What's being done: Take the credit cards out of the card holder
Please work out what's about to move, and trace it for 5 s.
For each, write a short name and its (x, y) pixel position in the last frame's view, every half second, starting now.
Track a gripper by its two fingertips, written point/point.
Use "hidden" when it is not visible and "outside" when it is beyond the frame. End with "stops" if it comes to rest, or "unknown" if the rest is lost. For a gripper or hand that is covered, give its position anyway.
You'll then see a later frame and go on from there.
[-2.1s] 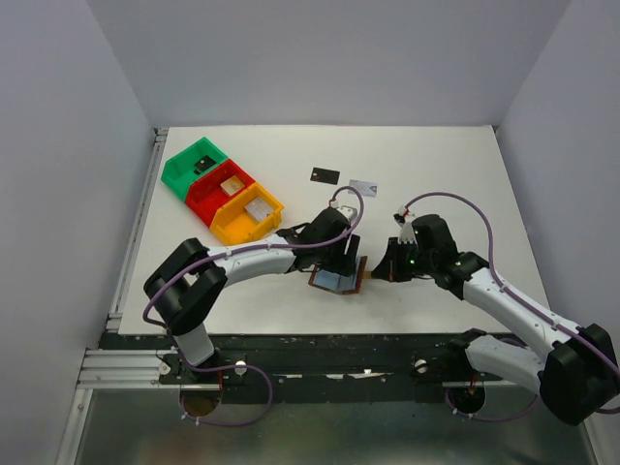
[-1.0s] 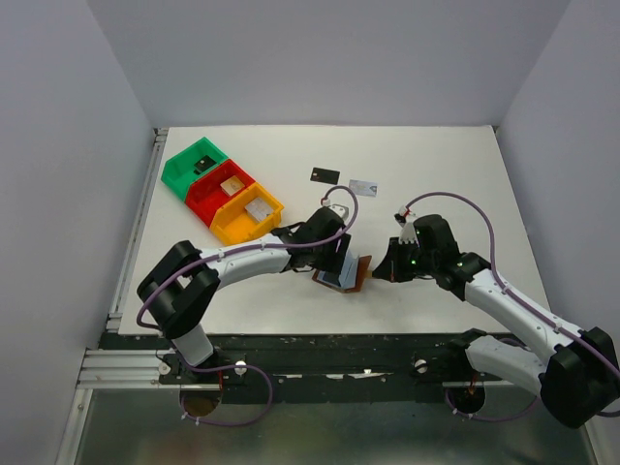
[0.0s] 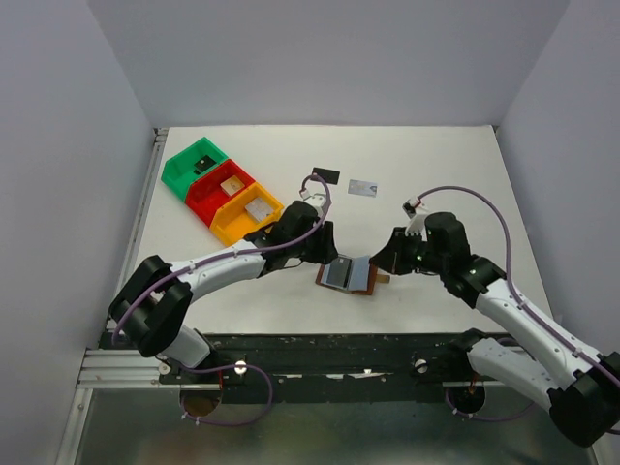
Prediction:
robot's left gripper: (326, 252)/(338, 255) (330, 247)/(333, 247) (333, 253)/(335, 253) (332, 259)/(334, 259) (334, 258)/(335, 259) (333, 261)/(334, 261) (333, 261)/(333, 261) (331, 261)/(336, 261) (325, 264)/(331, 264) (320, 264)/(330, 265) (319, 260)/(334, 261)
robot's right gripper: (371, 261)/(371, 261) (345, 268)/(347, 269) (350, 275)/(355, 277) (352, 272)/(358, 273) (348, 264)/(354, 266) (346, 271)/(351, 273) stops

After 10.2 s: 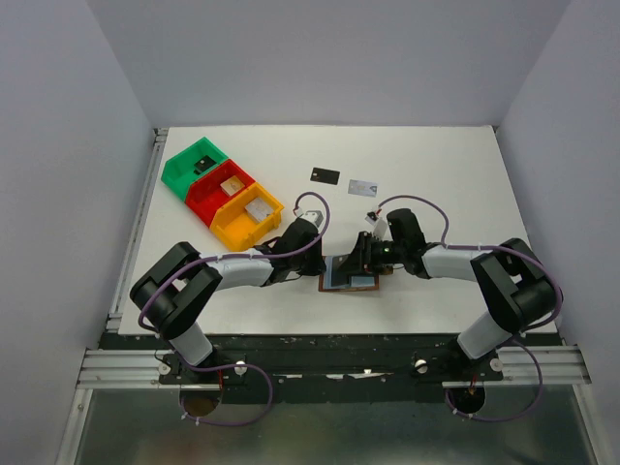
black credit card: (342, 270) (345, 269) (350, 270) (355, 270) (359, 269) (363, 263) (363, 264) (355, 280) (355, 284) (345, 251) (329, 203)
robot's left gripper: (326, 267)/(326, 267) (326, 267)/(326, 267) (326, 267)/(326, 267) (326, 267)/(326, 267) (325, 269)/(325, 269) (324, 236)/(350, 240) (327, 234)/(337, 247) (344, 257)/(341, 267) (348, 271)/(346, 277) (348, 275)/(348, 275) (323, 182)/(323, 182)
robot's right gripper: (338, 271)/(342, 273) (340, 270)/(344, 272) (343, 270)/(346, 271) (350, 272)/(350, 272) (363, 275)/(363, 275) (375, 259)/(375, 259) (363, 269)/(363, 269) (358, 285)/(358, 285) (357, 287)/(357, 287) (358, 287)/(361, 280) (380, 255)/(391, 250)

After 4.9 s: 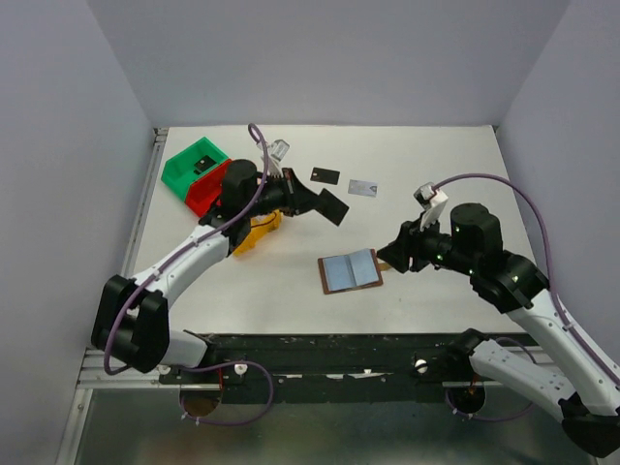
black credit card: (331, 206) (322, 192) stops
robot's left gripper: (326, 200)/(326, 200) (319, 182)/(319, 182) (321, 181)/(321, 181) (321, 180)/(321, 180) (314, 182)/(316, 181) (309, 186)/(317, 182) (295, 185)/(305, 180) (304, 186)/(322, 182) (286, 238)/(313, 233) (287, 251)/(311, 245) (311, 256)/(328, 256)
robot's right gripper: (377, 253)/(388, 247) (372, 261)/(383, 257) (369, 262)/(380, 258) (369, 266)/(379, 262) (368, 265)/(378, 262) (367, 266)/(378, 262) (371, 264)/(383, 260) (387, 259)/(406, 261) (386, 265)/(401, 268) (386, 266)/(389, 266) (378, 265)/(378, 265)

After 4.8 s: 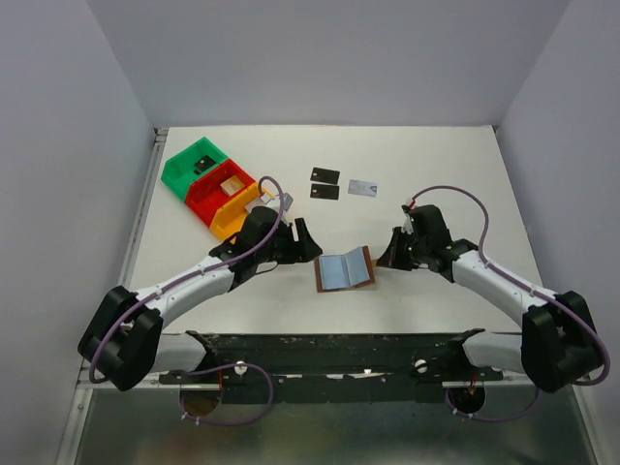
robot's left gripper: (305, 252)/(322, 251) (322, 266)/(339, 267) (322, 267)/(339, 268) (319, 271)/(337, 272) (323, 273)/(341, 275) (341, 274)/(357, 279) (362, 273)/(377, 283) (354, 271)/(370, 282) (329, 260)/(338, 262) (327, 264)/(327, 264) (325, 270)/(325, 270)
robot's right gripper: (380, 263)/(380, 263) (377, 270)/(377, 270) (376, 270)/(376, 270) (376, 271)/(376, 271) (376, 274)/(376, 274) (376, 280)/(376, 280) (380, 279)/(380, 279) (381, 277)/(394, 279) (373, 258)/(378, 258) (345, 275)/(347, 275) (344, 283)/(349, 284)

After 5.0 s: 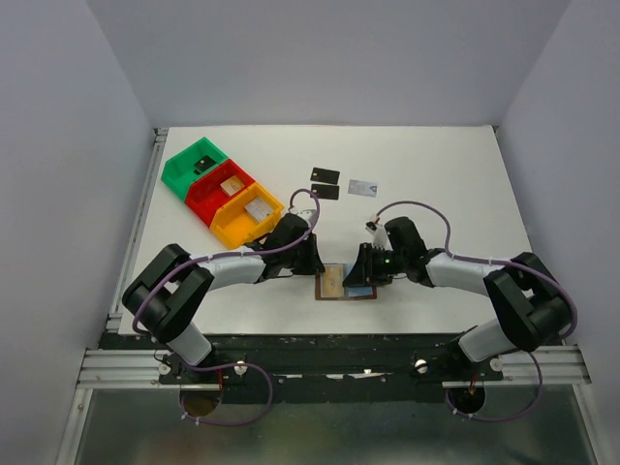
robot's right gripper: (344, 283)/(348, 284) (348, 285)/(353, 286) (344, 271)/(348, 271) (339, 275)/(346, 277) (339, 277)/(345, 279) (338, 278)/(344, 280) (337, 279)/(342, 281) (336, 280)/(340, 282) (334, 277)/(338, 279) (332, 275)/(336, 278) (329, 273)/(332, 276)

